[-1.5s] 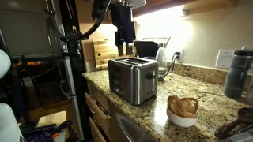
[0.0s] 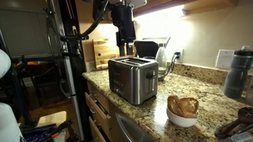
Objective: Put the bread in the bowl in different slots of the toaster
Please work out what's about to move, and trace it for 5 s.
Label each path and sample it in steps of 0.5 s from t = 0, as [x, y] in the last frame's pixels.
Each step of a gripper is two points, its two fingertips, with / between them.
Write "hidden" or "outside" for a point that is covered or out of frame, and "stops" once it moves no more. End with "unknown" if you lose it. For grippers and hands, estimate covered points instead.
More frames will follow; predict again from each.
gripper: [130, 55]/[123, 56] [131, 56]/[129, 57] [138, 57]/[142, 57] [147, 69]/[156, 68] [150, 81]/[162, 79] [152, 89]/[166, 86] [155, 93]/[170, 90] [160, 96]/[176, 93] [163, 99]/[180, 97] [164, 102]/[179, 99] [169, 104]/[176, 103]

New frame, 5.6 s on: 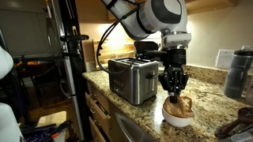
large brown bread slice: [177, 108] [178, 107] [183, 101] [181, 100] [174, 99] [172, 98] [168, 87] [163, 73] [158, 58] [156, 42] [157, 38]
gripper: [173, 103]/[176, 102] [175, 101]/[177, 100] [181, 91]/[184, 91] [181, 90]/[184, 89] [172, 90]/[174, 90] [170, 89]/[172, 89] [169, 81]/[172, 82] [164, 64]/[166, 65] [154, 48]/[156, 48] [151, 29]/[154, 30] [155, 27]/[157, 28]

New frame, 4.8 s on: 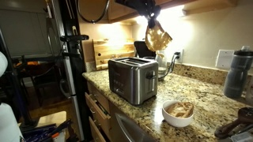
large brown bread slice: [157, 37] [157, 38] [153, 41] [147, 44] [144, 46] [142, 51] [139, 54] [135, 53] [131, 52] [132, 55] [134, 55]
gripper: [153, 27]/[155, 27] [155, 29]/[157, 29] [151, 34]/[153, 34] [148, 36]/[149, 36] [145, 39]/[146, 39] [144, 44]/[145, 44] [143, 50]/[144, 49] [137, 48]/[137, 48] [134, 47]/[134, 47] [134, 50]/[135, 50] [136, 50]/[137, 50]

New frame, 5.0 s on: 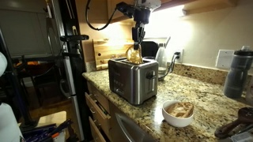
large brown bread slice: [134, 55] [136, 55] [138, 54] [140, 52] [140, 52] [140, 51] [139, 51] [137, 53] [136, 55] [137, 60] [138, 65]
gripper: [136, 50]/[137, 50] [140, 49]/[141, 49] [141, 48]/[142, 48] [143, 45]/[143, 45] [142, 46]/[142, 46] [142, 43]/[143, 44] [141, 43]/[142, 43] [138, 43]/[140, 44] [136, 47]/[137, 47] [133, 47]/[138, 48] [131, 43]/[141, 47]

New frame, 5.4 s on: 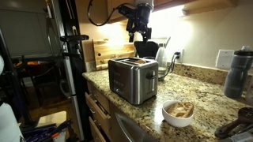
gripper: [132, 42]/[144, 47] [135, 42]/[147, 47] [135, 43]/[147, 47] [138, 45]/[151, 49] [142, 50]/[156, 52] [148, 50]/[165, 53] [150, 53]/[169, 56] [149, 58]/[169, 61] [149, 65]/[169, 68] [154, 68]/[176, 72] [162, 70]/[186, 73]

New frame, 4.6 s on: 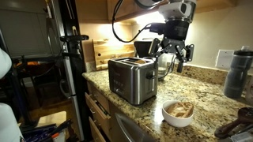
gripper: [156, 69]/[178, 72] [162, 70]/[186, 73] [162, 74]/[184, 77] [169, 80]/[191, 84] [172, 83]/[195, 88] [171, 84]/[193, 89] [168, 89]/[190, 94] [169, 93]/[190, 99] [170, 95]/[191, 101] [174, 98]/[196, 104] [174, 100]/[196, 105]

